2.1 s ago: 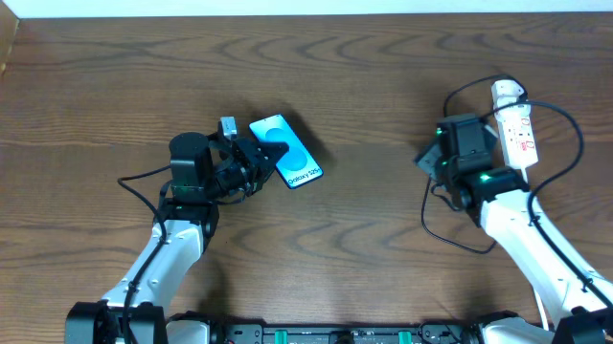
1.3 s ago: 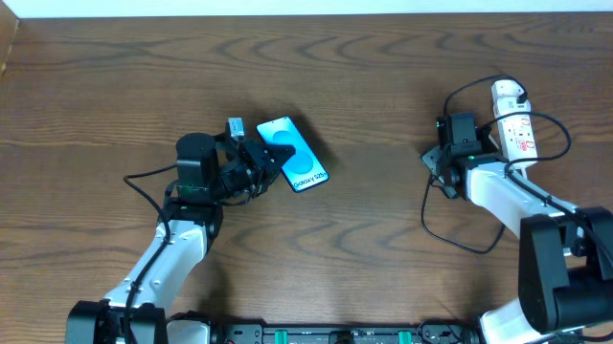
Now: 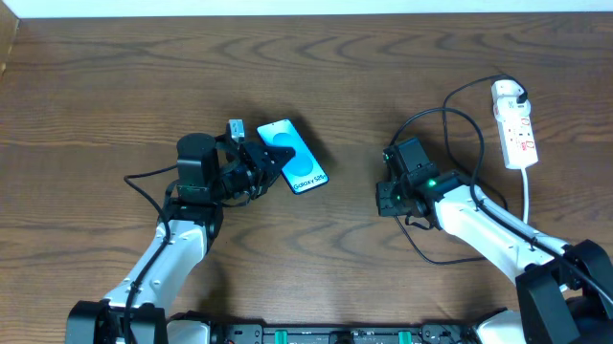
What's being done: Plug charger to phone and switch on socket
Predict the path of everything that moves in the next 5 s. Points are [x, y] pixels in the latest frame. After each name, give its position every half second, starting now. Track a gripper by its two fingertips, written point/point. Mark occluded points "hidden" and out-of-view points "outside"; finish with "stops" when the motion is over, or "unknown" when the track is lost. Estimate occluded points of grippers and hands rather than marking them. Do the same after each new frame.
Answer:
blue-screen smartphone: [292, 157] [292, 157] [292, 157] [292, 157] [297, 140] [307, 135] [318, 129] [322, 118] stops
black charger cable: [457, 181] [455, 178] [455, 178] [455, 178] [454, 179] [445, 186] [436, 187] [432, 183] [431, 181] stops
left gripper: [295, 152]/[291, 157] [295, 152]/[291, 157] [295, 152]/[291, 157] [295, 152]/[291, 157] [300, 136]/[296, 141] [310, 131]/[306, 136] [320, 126]/[317, 130] [325, 115]/[321, 121] stops
right gripper: [390, 204]/[396, 202] [387, 184]/[393, 183] [386, 187]/[392, 186] [386, 187]/[392, 186] [388, 190]/[393, 187] [371, 210]/[375, 207] [353, 215]/[357, 211] [347, 204]/[352, 201] [346, 197]/[351, 194] stops

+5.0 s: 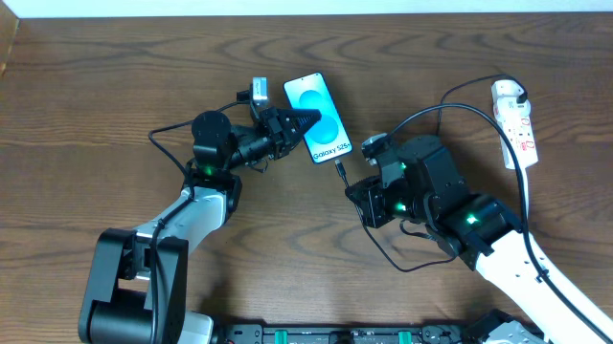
right gripper: [346, 192]/[351, 189] [345, 190]/[350, 187] [345, 190]/[350, 187] [345, 190]/[350, 187] [344, 190]/[349, 187] [342, 188]/[347, 185] [342, 190]/[347, 187] [342, 191]/[347, 188] [341, 188]/[346, 185] [341, 184]/[345, 181] [340, 181]/[345, 178]

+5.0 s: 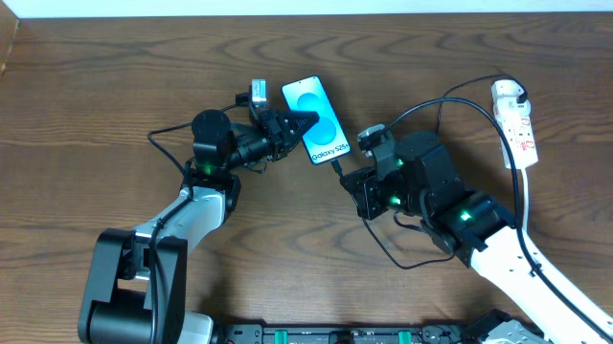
blue-screen smartphone: [315, 120] [317, 124] [319, 127] [318, 125] [314, 120] [314, 118] [323, 124] [323, 120] [320, 113] [317, 109] [313, 106]
left gripper: [319, 118]/[315, 122] [320, 120]/[316, 125] [323, 124]/[319, 128] [322, 122]/[318, 127] [319, 118]/[315, 122] [319, 117]/[315, 121] [327, 123]/[323, 127] [327, 120]/[323, 124] [325, 113]/[321, 117] [322, 108]/[318, 113] [319, 105]/[315, 111]
right gripper: [340, 181]/[345, 178] [333, 176]/[338, 173] [331, 179]/[337, 177] [330, 181]/[336, 178] [326, 176]/[333, 173] [326, 174]/[333, 171] [353, 180]/[392, 170] [351, 181]/[384, 173] [340, 181]/[356, 176] [333, 175]/[342, 172] [329, 166]/[337, 163]

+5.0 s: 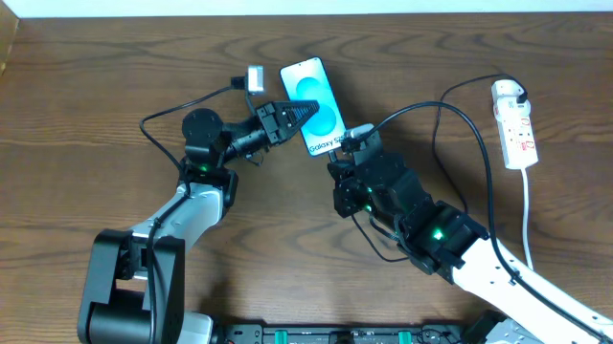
blue-screen smartphone: [313, 106] [332, 116] [357, 99] [375, 110] [374, 128] [364, 136] [359, 138] [359, 139] [358, 143] stops
black charger cable: [426, 175] [429, 179] [438, 175] [438, 179] [438, 183] stops
left gripper: [319, 105]/[315, 111] [338, 117]/[333, 120] [362, 99]/[357, 104] [380, 110]/[374, 114] [379, 127]/[373, 130] [368, 136]/[362, 138] [363, 139]/[358, 141] [364, 140]/[358, 142] [363, 144]/[358, 145] [364, 144]/[358, 146] [367, 140]/[358, 144]
right gripper: [329, 166]/[337, 163] [331, 176]/[356, 170] [440, 184]/[499, 176] [443, 183]/[504, 177] [431, 178]/[488, 172] [408, 164]/[459, 157] [391, 158]/[440, 148] [380, 159]/[429, 147] [376, 160]/[424, 146] stops

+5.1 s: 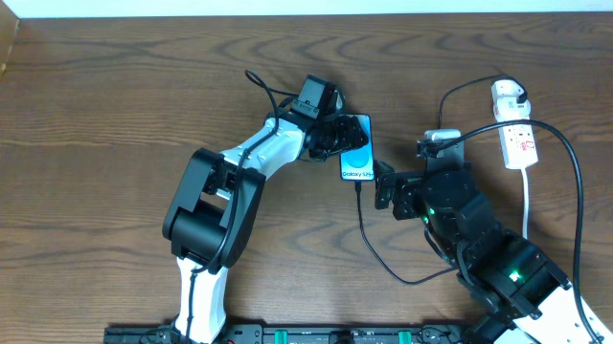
left gripper: [368, 140]/[358, 143] [365, 137]/[357, 141] [321, 121]/[312, 118] [238, 131]/[234, 140] [211, 208]/[204, 240] [206, 258]/[179, 276] [191, 274]/[149, 291] [179, 286]/[123, 305] [175, 289]/[112, 307] [170, 300]/[104, 315] [169, 306]/[102, 321]
right gripper: [375, 161]/[423, 146] [378, 168]/[423, 152] [379, 175]/[420, 158] [369, 174]/[402, 157] [354, 171]/[376, 157] [381, 175]/[393, 166] [444, 174]/[451, 172] [503, 167]/[507, 170] [523, 153]/[526, 156] [524, 131]/[527, 134] [520, 113]/[523, 116]

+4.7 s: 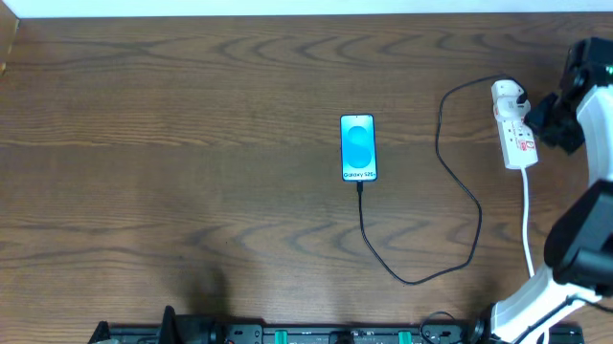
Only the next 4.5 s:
left gripper: [169, 306]/[102, 321] [169, 306]/[102, 321] [169, 306]/[102, 321] [169, 306]/[102, 321] [169, 306]/[102, 321] [169, 306]/[102, 321] [169, 306]/[102, 321] [168, 305]/[102, 320] [168, 291]/[103, 307] [173, 244]/[113, 260]
right gripper: [525, 118]/[528, 121] [517, 110]/[520, 112] [512, 105]/[515, 107] [512, 105]/[515, 108] [515, 105]/[518, 108] [532, 99]/[535, 102] [552, 90]/[554, 94] [588, 61]/[591, 65] [590, 88]/[593, 93] [565, 92]/[569, 98]

